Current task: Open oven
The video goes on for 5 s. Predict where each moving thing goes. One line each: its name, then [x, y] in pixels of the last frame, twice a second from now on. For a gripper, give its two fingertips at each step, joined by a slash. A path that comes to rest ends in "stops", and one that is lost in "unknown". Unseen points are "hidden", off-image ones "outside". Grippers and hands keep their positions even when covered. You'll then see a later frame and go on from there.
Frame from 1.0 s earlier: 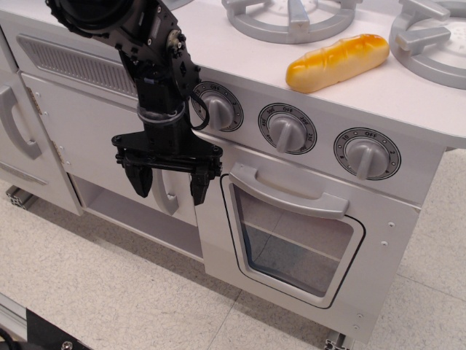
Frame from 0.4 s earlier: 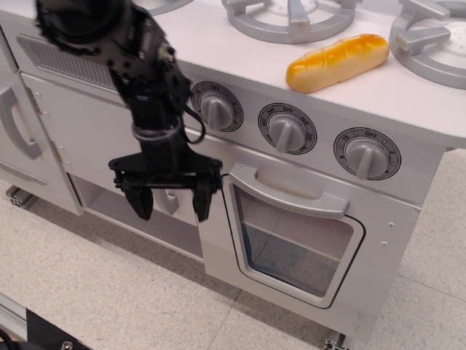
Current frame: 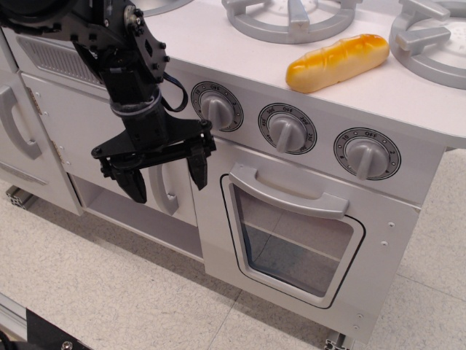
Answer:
gray oven door with window and handle: [293, 236] [293, 236] [293, 236] [293, 236] [293, 236] [290, 245] [288, 253] [284, 273] stops
black two-finger gripper: [142, 203]/[201, 190] [178, 198]/[226, 168] [202, 203]/[245, 166] [218, 220]/[258, 181] [239, 229]/[275, 187] [231, 240]/[272, 201] [224, 251]/[269, 214] [181, 248]/[238, 219] [175, 195]/[232, 165] [171, 196]/[229, 182] [165, 225]/[225, 219]

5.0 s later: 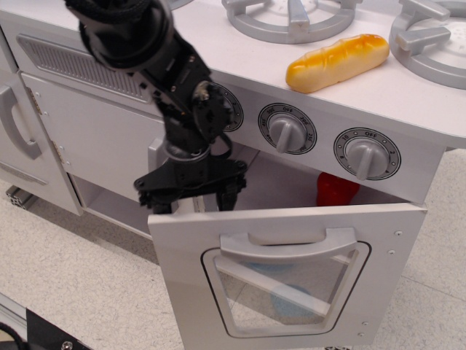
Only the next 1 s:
gray oven door with window and handle: [283, 276] [284, 289] [290, 313]
black two-finger gripper: [165, 225]/[225, 219] [181, 252]/[242, 240] [210, 292]/[269, 271]

